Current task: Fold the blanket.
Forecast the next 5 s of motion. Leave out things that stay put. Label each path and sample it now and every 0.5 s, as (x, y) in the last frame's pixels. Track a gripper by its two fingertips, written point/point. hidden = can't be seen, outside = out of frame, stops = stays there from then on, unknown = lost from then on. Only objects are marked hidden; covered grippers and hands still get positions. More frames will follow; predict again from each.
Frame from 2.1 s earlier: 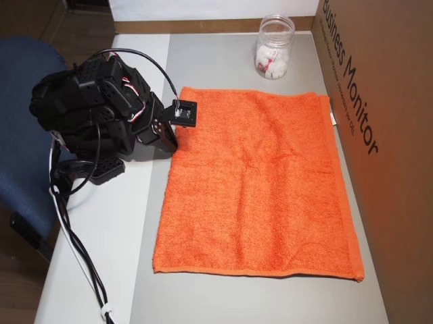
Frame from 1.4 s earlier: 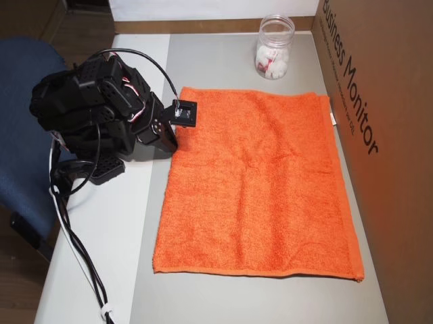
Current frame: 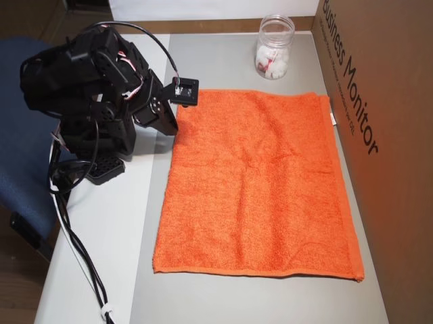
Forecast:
black gripper: (175, 135)/(178, 131) (174, 119)/(178, 115) (169, 113)/(173, 109) (160, 121)/(164, 117) (146, 136)/(152, 133) (129, 163)/(140, 160) (113, 192)/(136, 186) (116, 225)/(147, 220) (123, 246)/(152, 241) (131, 266)/(158, 261) (134, 265)/(161, 260)

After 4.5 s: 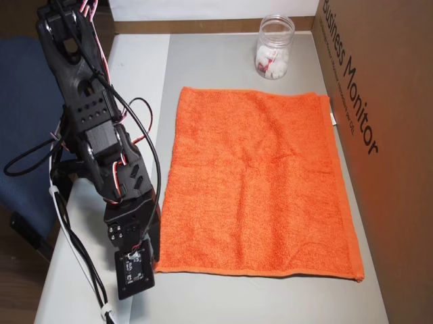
orange towel: (257, 187) (257, 187) (257, 187) (257, 187) (257, 187) (257, 187) (256, 185) (252, 188) (257, 189) (269, 187) (278, 186)
black gripper: (131, 266)/(158, 261) (134, 265)/(161, 260) (138, 265)/(164, 259) (143, 265)/(168, 260) (152, 266)/(170, 262) (164, 264)/(170, 261) (160, 251)/(166, 248) (152, 233)/(159, 230) (166, 201)/(174, 197) (199, 171)/(207, 165) (238, 146)/(244, 137)

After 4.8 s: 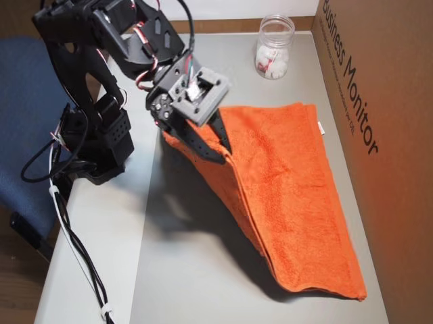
orange towel: (278, 188) (278, 184) (278, 179) (278, 174) (279, 168) stops
black gripper: (225, 162)/(231, 155) (259, 121)/(263, 111) (275, 101)/(278, 92) (287, 91)/(290, 83) (300, 82)/(302, 73) (306, 86)/(308, 78) (310, 91)/(310, 84) (310, 93)/(309, 87) (305, 99)/(303, 92) (301, 104)/(298, 98) (292, 97)/(288, 91)

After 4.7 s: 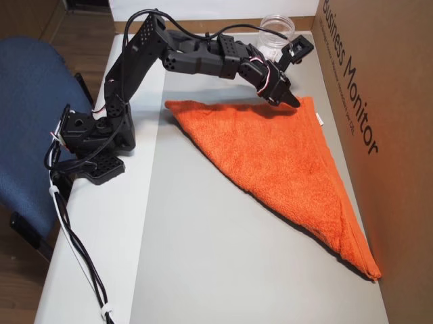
black gripper: (300, 106)/(296, 100) (286, 90)/(284, 85) (273, 75)/(272, 70) (247, 67)/(252, 65) (208, 72)/(221, 73) (187, 87)/(201, 87) (191, 114)/(202, 116) (212, 139)/(214, 136) (223, 149)/(225, 145) (225, 146)/(227, 142) (231, 136)/(233, 132)

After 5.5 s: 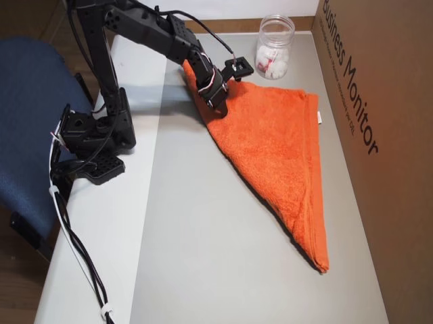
black gripper: (224, 117)/(227, 113) (219, 103)/(222, 99) (214, 89)/(218, 85) (210, 75)/(213, 72) (192, 65)/(199, 63) (177, 59)/(187, 58) (171, 70)/(183, 68) (172, 72)/(184, 69) (176, 71)/(187, 68) (178, 75)/(186, 72) (180, 80)/(185, 76)

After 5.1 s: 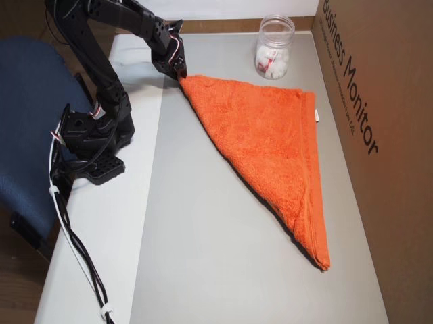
orange towel: (268, 147) (268, 147) (269, 147) (268, 144) (268, 141) (269, 139) (272, 138) (275, 140) (279, 145) (288, 165) (299, 196)
black gripper: (181, 81)/(185, 77) (181, 79)/(186, 75) (181, 73)/(186, 69) (182, 60)/(184, 55) (191, 48)/(192, 42) (203, 36)/(203, 30) (221, 25)/(220, 19) (243, 27)/(242, 21) (268, 44)/(267, 38) (288, 77)/(287, 71) (295, 126)/(295, 119)

